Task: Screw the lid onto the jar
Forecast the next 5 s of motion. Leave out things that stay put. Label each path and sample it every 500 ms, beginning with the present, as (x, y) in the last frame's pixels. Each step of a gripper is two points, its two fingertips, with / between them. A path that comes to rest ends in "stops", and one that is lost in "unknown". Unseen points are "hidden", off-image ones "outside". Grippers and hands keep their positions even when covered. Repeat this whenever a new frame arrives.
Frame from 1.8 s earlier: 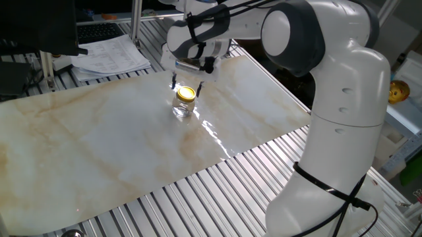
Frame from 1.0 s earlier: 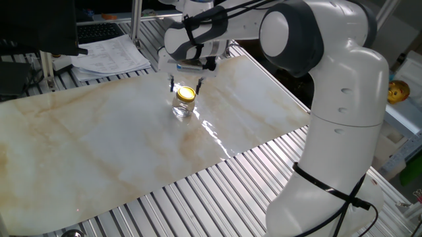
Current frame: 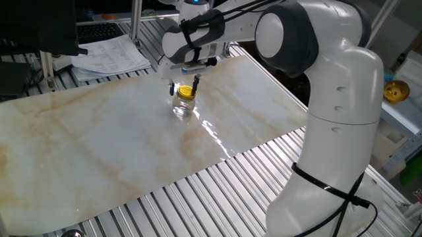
gripper: (193, 89)/(173, 95) (193, 86)/(175, 94) (195, 83)/(178, 92) (194, 86)/(176, 94) (198, 86)/(180, 94) (198, 90)/(180, 98) stops

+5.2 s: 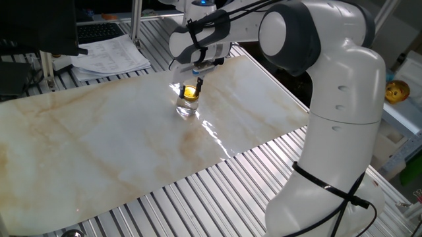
gripper: (197, 92)/(183, 97) (197, 92)/(183, 97) (197, 94)/(181, 96) (197, 95)/(180, 95) (196, 96)/(179, 93) (196, 97)/(179, 92) (195, 97)/(180, 90) (194, 97)/(180, 88) stops

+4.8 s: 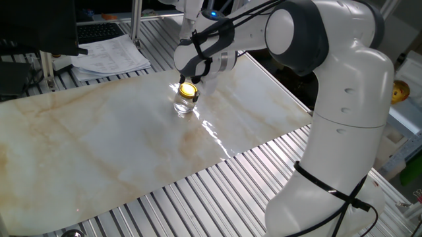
gripper: (194, 100)/(182, 85) (198, 98)/(182, 85) (198, 97)/(182, 84) (198, 97)/(182, 85) (194, 97)/(177, 85) (189, 96)/(171, 85) (194, 91)/(173, 82) (205, 86)/(183, 80) (211, 86)/(189, 82) (206, 89)/(184, 85) (204, 90)/(182, 86)

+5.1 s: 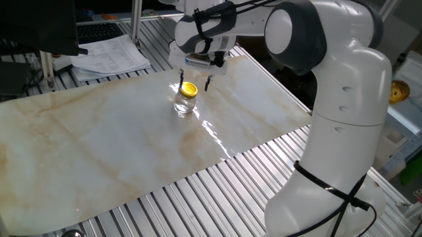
gripper: (204, 90)/(182, 86) (203, 91)/(181, 87) (202, 91)/(180, 87) (198, 89)/(176, 87) (198, 88)/(176, 88) (196, 89)/(175, 89) (197, 89)/(176, 89) stops

